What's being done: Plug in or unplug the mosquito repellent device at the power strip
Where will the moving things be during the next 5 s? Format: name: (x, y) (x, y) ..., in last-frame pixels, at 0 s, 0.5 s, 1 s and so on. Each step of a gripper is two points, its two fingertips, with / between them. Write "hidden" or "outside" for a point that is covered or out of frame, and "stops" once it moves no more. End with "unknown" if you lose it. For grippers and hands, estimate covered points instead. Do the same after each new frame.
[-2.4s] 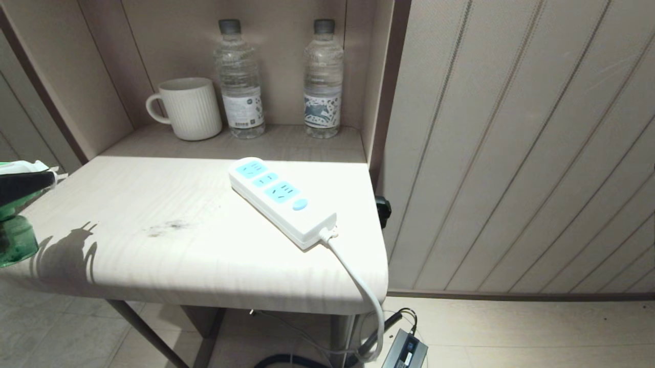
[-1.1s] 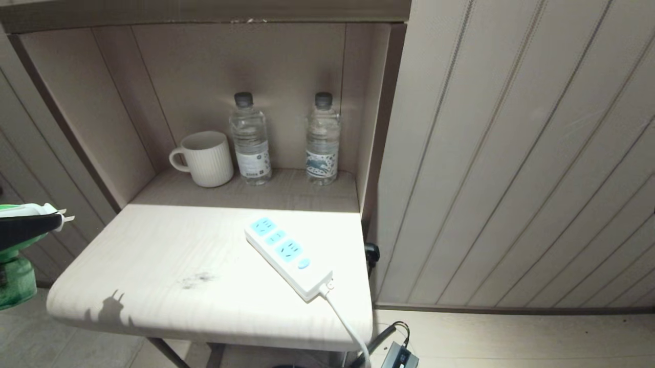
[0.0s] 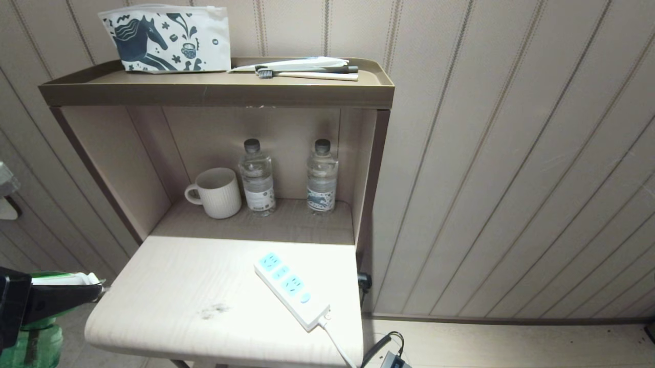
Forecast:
green mosquito repellent device: (43, 318) (100, 288) (129, 267) (134, 286) (213, 251) (241, 251) (252, 268) (261, 287) (271, 290) (281, 287) (283, 285)
robot's left gripper: (53, 275)/(93, 283) (117, 253)/(151, 261) (139, 230)/(169, 238) (156, 265)/(183, 281) (220, 230)/(243, 246) (244, 226)/(266, 242) (260, 245)/(283, 263) (266, 263)/(292, 281) (274, 265)/(302, 281) (282, 262)/(310, 276) (284, 260)/(311, 273)

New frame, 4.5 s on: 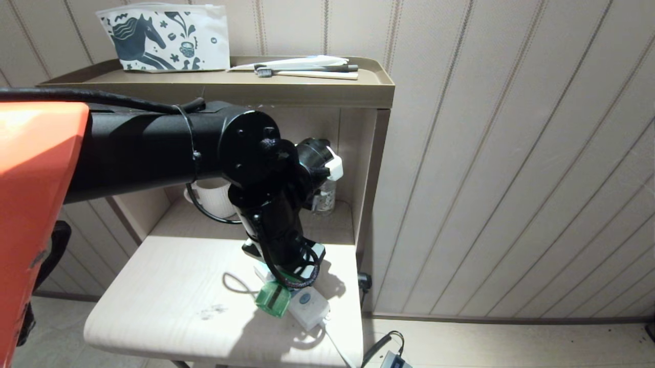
green mosquito repellent device: (281, 287) (283, 284) (278, 285) (278, 286) (281, 285) (283, 285) (286, 283) (290, 281) stops

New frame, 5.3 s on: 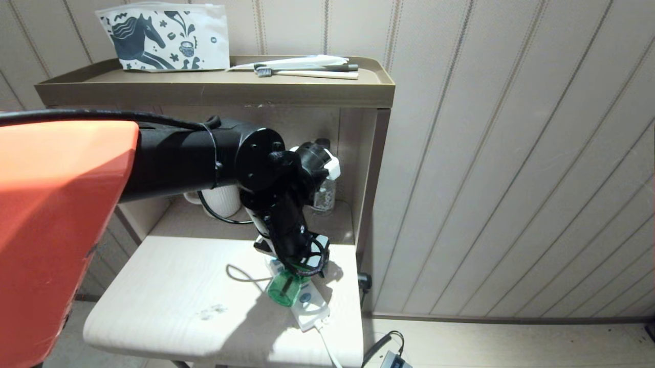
robot's left gripper: (284, 258)/(324, 273) (276, 237)/(326, 255) (252, 249)/(289, 263) (157, 264)/(158, 264) (45, 341)/(47, 341) outside outside outside stops

